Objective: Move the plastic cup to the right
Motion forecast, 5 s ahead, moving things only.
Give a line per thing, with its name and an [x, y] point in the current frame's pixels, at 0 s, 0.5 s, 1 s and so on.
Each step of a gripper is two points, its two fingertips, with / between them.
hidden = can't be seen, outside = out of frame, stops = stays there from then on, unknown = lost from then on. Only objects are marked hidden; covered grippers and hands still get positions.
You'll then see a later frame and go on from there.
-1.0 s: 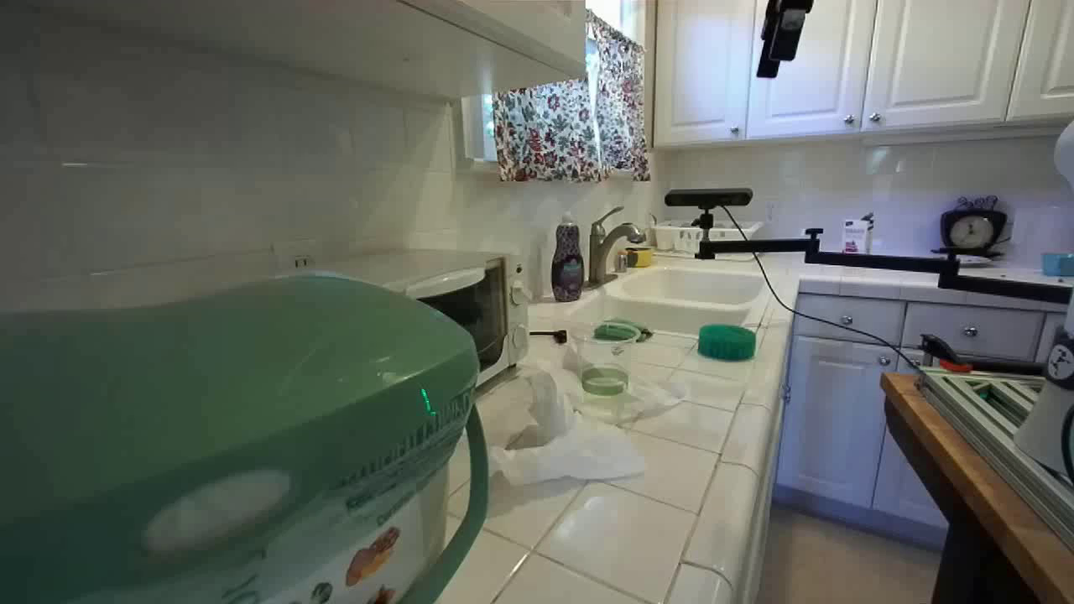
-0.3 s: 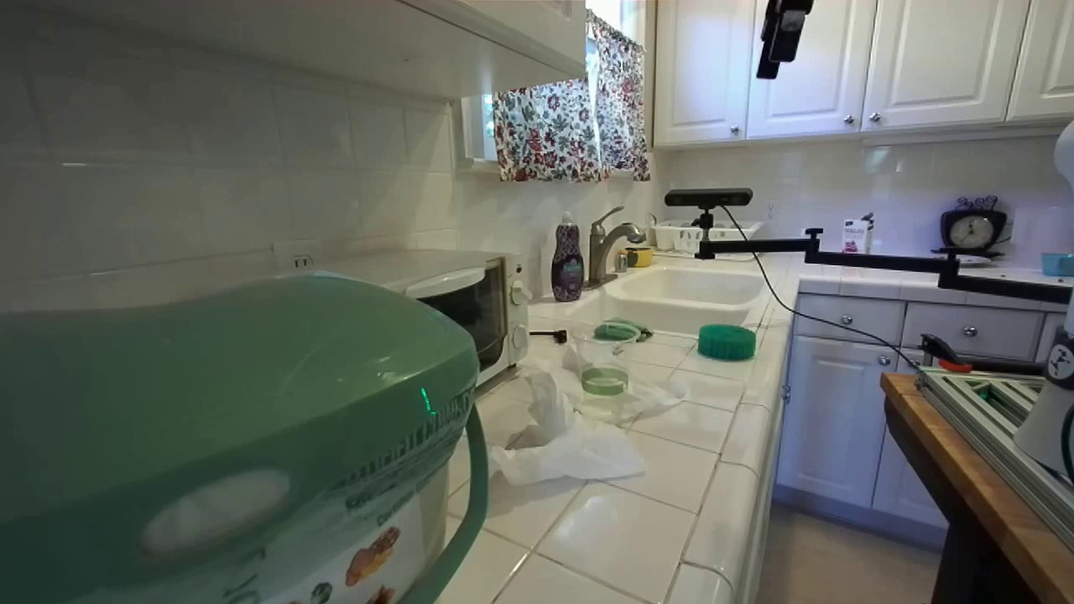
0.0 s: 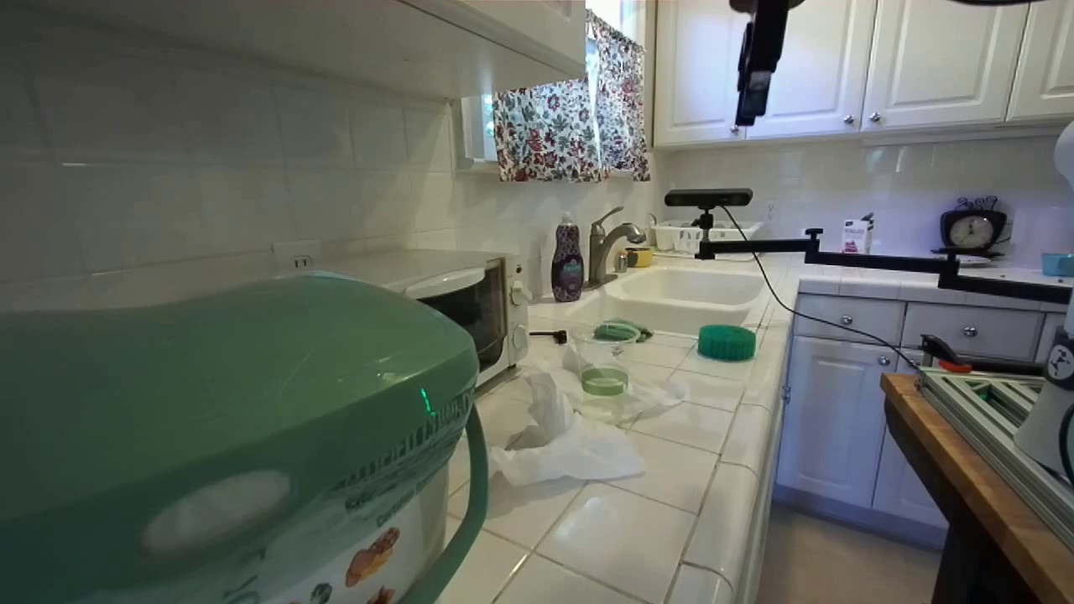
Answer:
clear plastic cup with green base: [604, 361] [604, 361] [604, 361] [604, 361] [604, 361] [604, 361] [604, 361] [603, 360] [597, 355] [596, 347] [604, 315]
gripper: [742, 125]/[750, 117] [691, 193]/[693, 195] [661, 244]/[663, 254] [640, 287]/[638, 302] [632, 300]/[630, 319] [622, 306]/[620, 325] [607, 328]/[608, 352] [604, 351]/[604, 368] [594, 357]/[595, 359] [593, 349]/[594, 351] [604, 300]/[604, 302]

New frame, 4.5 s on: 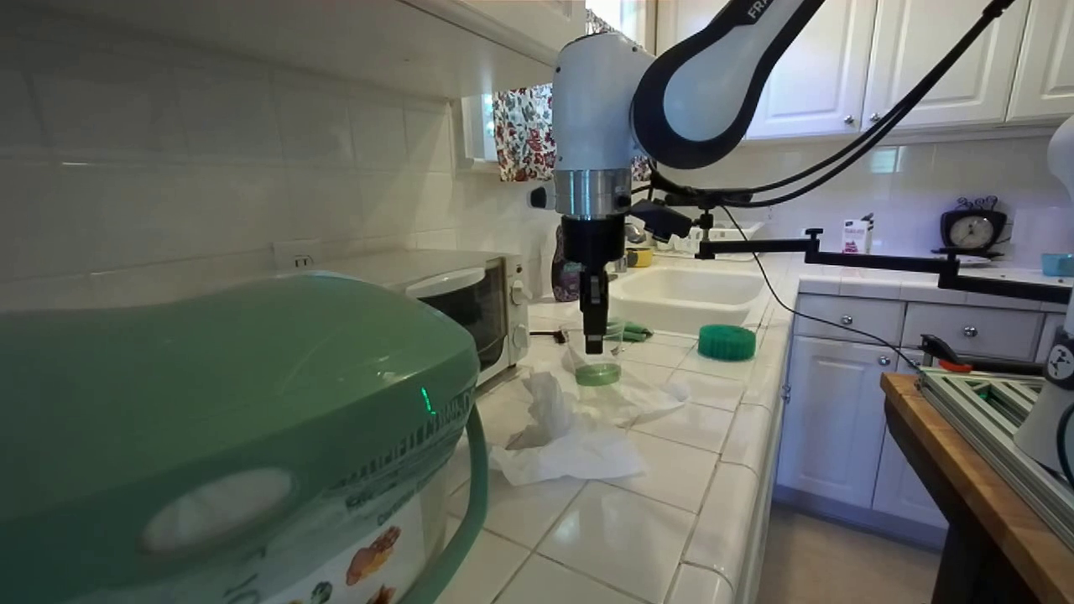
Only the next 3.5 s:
clear plastic cup with green base: [596, 349] [603, 317] [611, 285] [609, 268] [593, 285] [584, 305] [581, 316] [581, 317]
gripper: [593, 351]/[593, 353] [603, 303]/[603, 304] [615, 275]/[614, 276] [601, 266]/[600, 268] [581, 290]/[580, 291] [577, 313]/[577, 314] [576, 308]/[572, 318] [584, 277]/[578, 298]

